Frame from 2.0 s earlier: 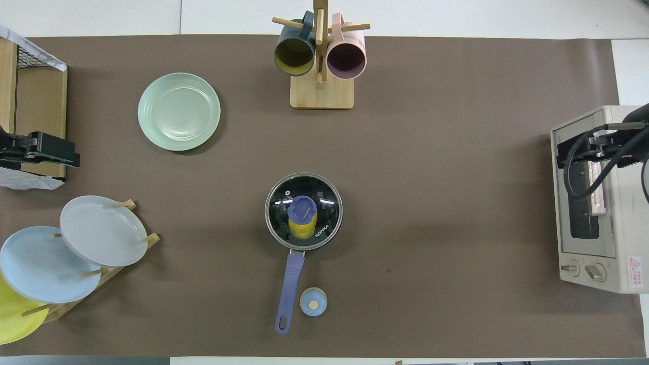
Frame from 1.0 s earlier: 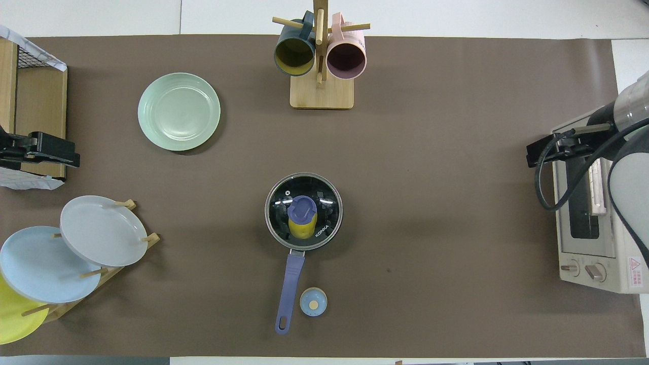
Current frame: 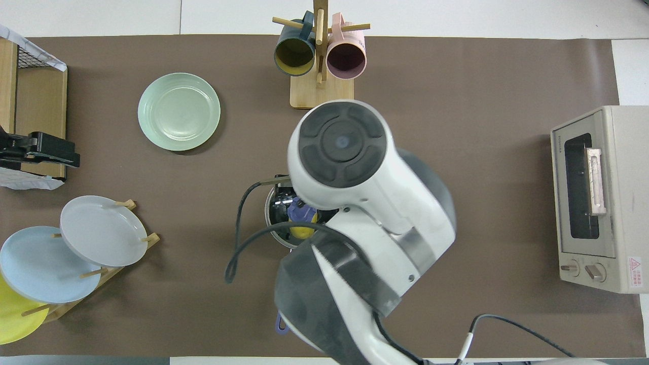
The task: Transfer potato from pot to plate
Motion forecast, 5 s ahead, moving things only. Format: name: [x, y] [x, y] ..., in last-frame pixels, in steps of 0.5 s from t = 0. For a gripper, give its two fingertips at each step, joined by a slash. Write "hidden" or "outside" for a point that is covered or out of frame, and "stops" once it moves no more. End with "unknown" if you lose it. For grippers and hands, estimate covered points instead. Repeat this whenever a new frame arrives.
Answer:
glass lid with blue knob: [303, 211] hidden hidden hidden hidden [372, 174] [454, 166] [463, 169] [465, 177] stops
robot's left gripper: [73, 159]/[17, 163] [73, 159]/[17, 163] [73, 159]/[17, 163] [73, 159]/[17, 163] [73, 159]/[17, 163] [73, 159]/[17, 163] [74, 159]/[19, 162] [79, 160]/[23, 163] [151, 173]/[98, 176] [284, 197]/[241, 201] [318, 205]/[278, 208]
robot's right gripper: [349, 185]/[301, 189] [321, 195]/[280, 203] [321, 201]/[282, 208] [319, 202]/[293, 207] [322, 197]/[295, 202] [389, 158]/[361, 168] [477, 150]/[451, 161] [483, 157]/[460, 168] [486, 164]/[461, 173] [500, 159]/[464, 172] [570, 153]/[520, 162]

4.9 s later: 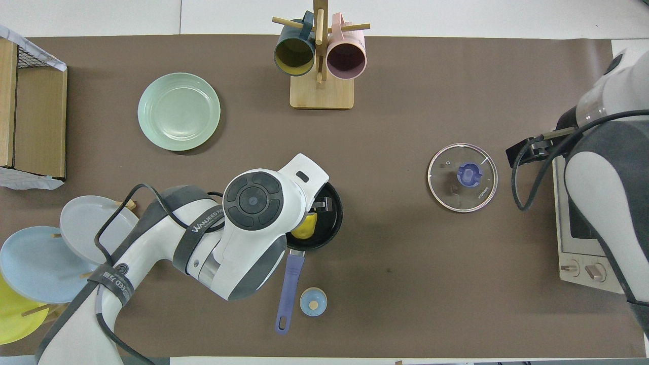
yellow potato: [302, 219] hidden hidden hidden hidden [269, 188] [168, 124] [165, 107] [174, 108] [179, 108] [180, 107]
robot's left gripper: [316, 204]/[277, 207] [320, 216]/[282, 218] [320, 215]/[284, 217] [321, 216]/[288, 218] [317, 215]/[292, 216] [273, 175]/[245, 179] [167, 108]/[139, 114] [178, 105]/[154, 108] [184, 105]/[161, 108] [187, 103]/[154, 107] [130, 90]/[84, 97]
robot's right gripper: [560, 150]/[512, 161] [592, 167]/[537, 172] [602, 161]/[548, 164] [608, 159]/[553, 161] [607, 155]/[552, 158] stops

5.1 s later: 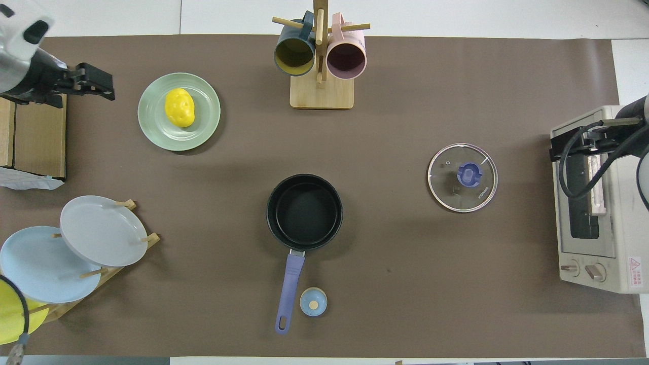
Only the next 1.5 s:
robot's left gripper: [112, 93]/[63, 100] [61, 160]/[3, 167] [92, 168]/[38, 174] [84, 166]/[27, 172]

